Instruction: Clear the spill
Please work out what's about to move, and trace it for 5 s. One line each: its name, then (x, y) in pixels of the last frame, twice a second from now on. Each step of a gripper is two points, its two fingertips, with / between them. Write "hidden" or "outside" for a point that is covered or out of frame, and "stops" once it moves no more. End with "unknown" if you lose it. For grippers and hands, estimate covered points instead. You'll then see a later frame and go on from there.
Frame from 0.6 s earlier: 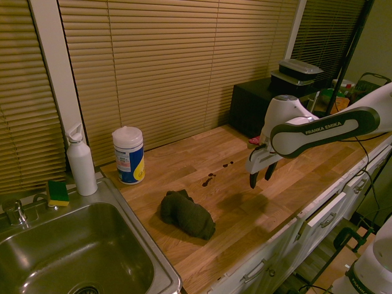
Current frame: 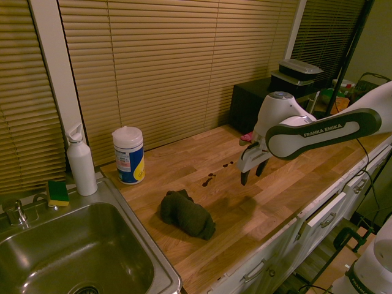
dark green rolled towel: (187, 215) (187, 215) (187, 215) (187, 215) (187, 215) (187, 215) (189, 212) (194, 202) (201, 189) (214, 173) (231, 161)
gripper: (257, 174)/(244, 183) (239, 174)/(224, 184) (212, 182)/(197, 195) (193, 194)/(179, 209) (191, 201)/(176, 216) (191, 205)/(177, 218) (188, 204)/(180, 211) (192, 192)/(189, 195) (201, 181)/(198, 182) (213, 169)/(210, 170) (232, 159)/(229, 160)

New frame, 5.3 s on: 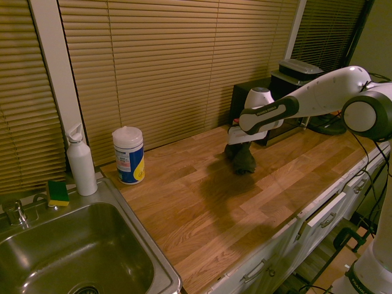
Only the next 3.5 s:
dark green rolled towel: (240, 156) (238, 159) (236, 161) (221, 173) (199, 191) (185, 203) (181, 208) (178, 212)
gripper: (243, 155)/(240, 155) (248, 153)/(245, 154) (238, 157)/(235, 158) (221, 166)/(218, 167) (200, 181)/(196, 183) (182, 195)/(179, 197) (175, 202)/(172, 205) (176, 197)/(169, 204)

